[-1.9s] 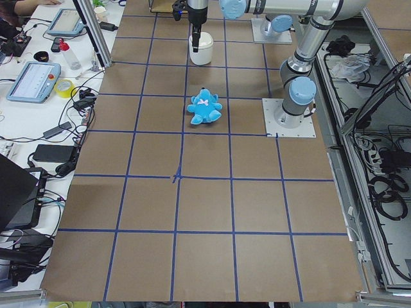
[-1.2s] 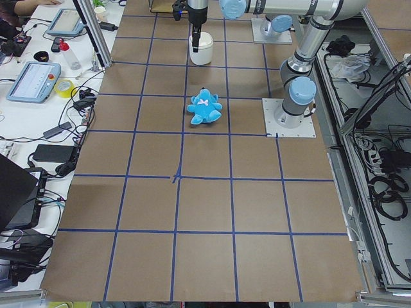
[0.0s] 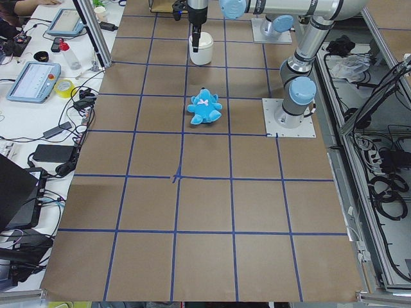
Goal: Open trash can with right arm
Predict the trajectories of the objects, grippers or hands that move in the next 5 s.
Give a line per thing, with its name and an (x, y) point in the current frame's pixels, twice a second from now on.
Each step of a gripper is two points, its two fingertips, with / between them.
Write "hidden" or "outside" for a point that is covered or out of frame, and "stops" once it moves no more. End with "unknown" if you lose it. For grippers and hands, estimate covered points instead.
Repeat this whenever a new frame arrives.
robot's right gripper: outside (195, 6)/(195, 6) (197, 18)/(197, 18) (200, 28)/(200, 28) (200, 32)/(200, 32) (200, 33)/(200, 33) (202, 36)/(202, 36) (201, 36)/(201, 36) (197, 24)/(197, 24) (194, 5)/(194, 5) outside

